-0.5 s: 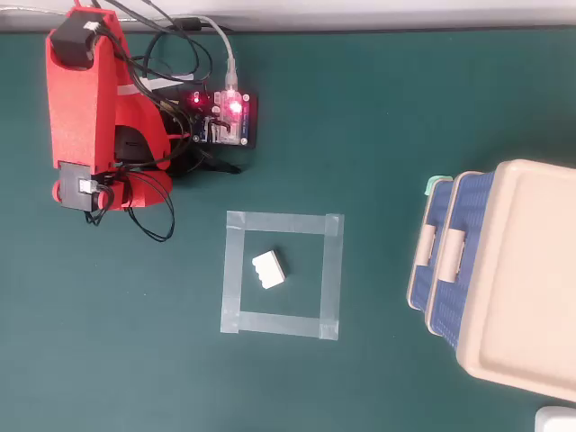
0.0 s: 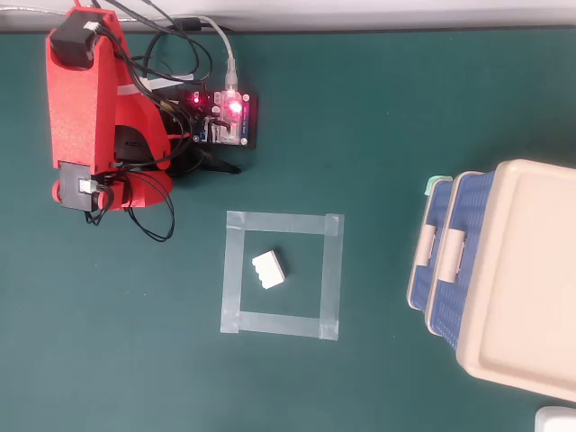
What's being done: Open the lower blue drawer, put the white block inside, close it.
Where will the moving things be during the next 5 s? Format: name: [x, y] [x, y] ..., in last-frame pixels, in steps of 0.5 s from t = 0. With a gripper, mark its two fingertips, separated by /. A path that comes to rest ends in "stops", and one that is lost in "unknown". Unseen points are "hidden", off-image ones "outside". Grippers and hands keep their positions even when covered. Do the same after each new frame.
blue drawer with beige handle: [481, 255] [481, 255] [481, 255] [481, 255] [481, 255] [481, 255] [455, 249] [411, 240] stops
gripper: [142, 187]/[167, 185] [117, 219]/[146, 216] [268, 263]/[291, 257] [352, 225]/[361, 218] [410, 248]/[415, 242] [434, 254]/[439, 250] [418, 244]/[421, 244] [353, 231]/[357, 231] [262, 239]/[281, 232] [256, 276]/[275, 259] [267, 281]/[287, 265]

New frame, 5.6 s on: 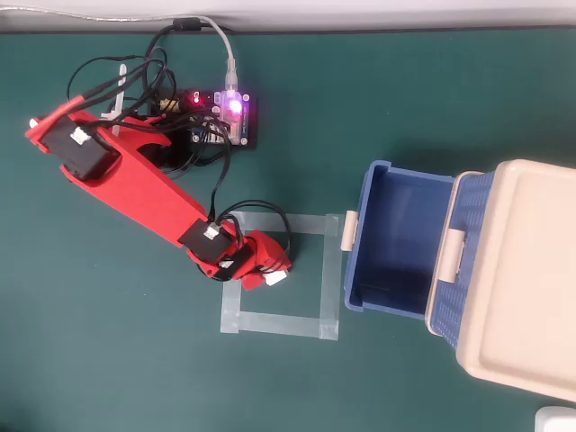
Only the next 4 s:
white block: [271, 268] [302, 273] [394, 241] [403, 238] hidden hidden hidden hidden hidden
blue drawer with beige handle: [409, 241] [409, 241] [409, 241] [422, 244] [450, 249] [478, 254] stops
gripper: [278, 276]/[288, 269] [302, 283]/[314, 279] [392, 238]/[405, 239] [359, 233]/[381, 234] [319, 226]/[345, 223] [402, 240]/[428, 237] [251, 353]/[280, 359] [121, 231]/[147, 230] [140, 192]/[164, 191]

